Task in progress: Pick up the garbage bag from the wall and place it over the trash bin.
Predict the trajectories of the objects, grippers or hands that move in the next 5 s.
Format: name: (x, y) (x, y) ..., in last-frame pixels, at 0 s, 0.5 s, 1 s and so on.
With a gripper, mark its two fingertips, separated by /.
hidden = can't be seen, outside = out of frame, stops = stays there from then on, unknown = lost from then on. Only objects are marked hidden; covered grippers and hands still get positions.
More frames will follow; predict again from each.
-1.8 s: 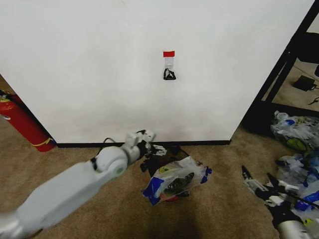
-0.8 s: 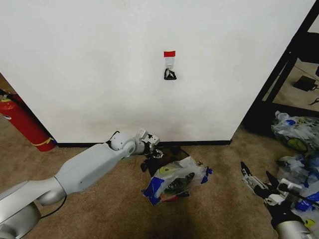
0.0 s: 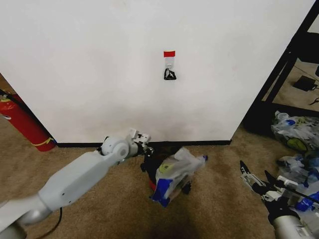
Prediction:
translucent plastic garbage bag with blue tape: (176, 173) (175, 173) (175, 174) (173, 173) (172, 172) (171, 172) (172, 172) (172, 172) (171, 172) stops
red trash bin with black rim: (165, 172) (163, 173) (160, 175) (159, 176) (159, 175) stops
robot's left gripper: (156, 150)/(156, 150) (134, 155)/(134, 154) (140, 163)/(141, 163) (140, 170)/(141, 170) (134, 168)/(143, 167) (134, 166)/(153, 167) (134, 161)/(155, 163) (137, 162)/(157, 164) stops
robot's right gripper: (265, 170)/(244, 162) (250, 174)/(229, 165) (236, 169)/(215, 165) (237, 171)/(216, 167) (235, 169)/(215, 166) (220, 163)/(201, 168) (193, 161)/(177, 165) (192, 161)/(176, 163) (183, 165)/(170, 165) (177, 166)/(172, 166) (176, 163)/(176, 163)

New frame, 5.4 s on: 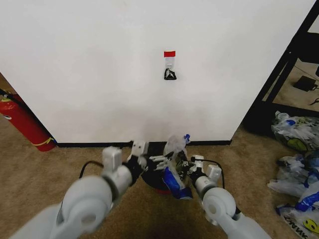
translucent plastic garbage bag with blue tape: (176, 166) (183, 168) (184, 168) (183, 166) (179, 155) (173, 148) (174, 149) (178, 151) (179, 154) (183, 150) (188, 150)
red trash bin with black rim: (162, 167) (169, 165) (170, 165) (170, 165) (169, 167) (169, 165) (178, 155) (181, 154) (181, 154) (184, 149) (189, 151)
robot's left gripper: (152, 146)/(173, 152) (170, 145)/(188, 151) (178, 143)/(185, 145) (178, 143)/(178, 143) (160, 136)/(160, 136) (147, 137)/(147, 137) (137, 146)/(137, 146) (145, 159)/(145, 159) (156, 171)/(156, 171) (150, 166)/(156, 168) (147, 160)/(165, 170)
robot's right gripper: (183, 157)/(183, 157) (190, 157)/(189, 157) (190, 157)/(189, 157) (190, 157)/(190, 157) (191, 158)/(190, 158) (190, 149)/(190, 149) (199, 143)/(199, 142) (205, 144)/(205, 144) (206, 146)/(206, 145) (210, 146)/(210, 145) (215, 148)/(214, 147)

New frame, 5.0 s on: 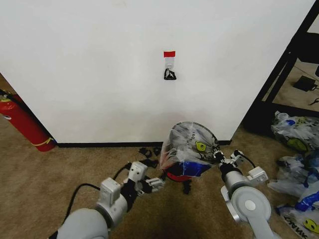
translucent plastic garbage bag with blue tape: (188, 150) (187, 150) (185, 151) (186, 152) (186, 154) (188, 155) (191, 155) (192, 154) (194, 155) stops
red trash bin with black rim: (189, 151) (188, 151) (186, 152) (186, 153) (185, 155) (185, 156) (188, 154) (189, 153) (192, 153) (194, 152) (195, 153)
robot's left gripper: (147, 160)/(165, 170) (163, 162)/(184, 175) (175, 167)/(189, 175) (183, 172)/(186, 173) (190, 188)/(190, 188) (209, 202)/(209, 202) (212, 198)/(212, 198) (200, 198)/(201, 198) (183, 188)/(191, 194) (168, 146)/(181, 153) (188, 138)/(189, 140)

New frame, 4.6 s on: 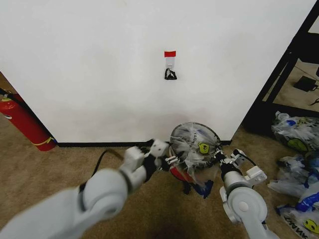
translucent plastic garbage bag with blue tape: (195, 155) (196, 157) (199, 153) (198, 153) (197, 155) (198, 157) (180, 160) (162, 171) stops
red trash bin with black rim: (194, 152) (196, 153) (198, 149) (196, 149) (194, 151) (197, 154) (180, 157) (162, 167) (161, 171) stops
robot's left gripper: (173, 143)/(182, 150) (190, 140)/(190, 140) (194, 151)/(194, 151) (201, 155)/(201, 155) (204, 157)/(204, 157) (205, 151)/(205, 151) (175, 122)/(176, 123) (107, 145)/(113, 144) (86, 162)/(101, 154) (88, 170)/(106, 161) (98, 167)/(117, 161)
robot's right gripper: (218, 146)/(217, 146) (219, 148)/(218, 147) (221, 142)/(221, 142) (220, 142)/(220, 142) (216, 143)/(216, 143) (220, 146)/(220, 146) (202, 153)/(202, 153) (181, 160)/(181, 160) (182, 164)/(181, 163) (190, 164)/(181, 158) (191, 169)/(182, 159)

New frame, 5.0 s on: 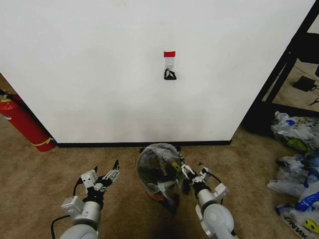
red trash bin with black rim: (159, 171) (159, 171) (159, 171) (159, 171) (159, 171) (159, 171) (157, 169) (154, 167) (155, 167) (156, 168) (157, 169)
robot's left gripper: (98, 167)/(117, 161) (104, 166)/(123, 161) (113, 168)/(133, 164) (131, 162)/(150, 163) (133, 165)/(148, 166) (139, 169)/(145, 168) (142, 167)/(142, 167) (136, 161)/(136, 161) (134, 158)/(134, 158) (137, 160)/(137, 160) (140, 161)/(140, 161)
robot's right gripper: (191, 169)/(182, 159) (187, 157)/(177, 159) (198, 158)/(191, 153) (195, 165)/(186, 160) (194, 164)/(185, 159) (193, 163)/(185, 158) (193, 164)/(184, 159) (198, 164)/(192, 157) (204, 169)/(200, 163) (202, 166)/(192, 175) (192, 167)/(187, 175)

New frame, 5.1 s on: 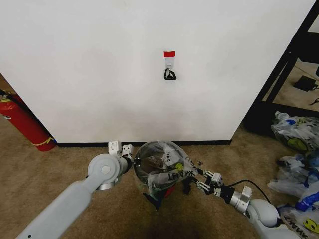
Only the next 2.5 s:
translucent plastic garbage bag with blue tape: (163, 169) (163, 170) (164, 171) (162, 171) (159, 172) (157, 172)
robot's left gripper: (140, 161)/(140, 161) (141, 162)/(141, 162) (142, 164)/(142, 164) (138, 162)/(138, 162) (134, 164)/(137, 164) (130, 161)/(142, 159)
robot's right gripper: (192, 168)/(188, 175) (191, 173)/(191, 173) (191, 176)/(191, 176) (205, 170)/(199, 177) (212, 170)/(201, 180) (211, 173)/(199, 183)

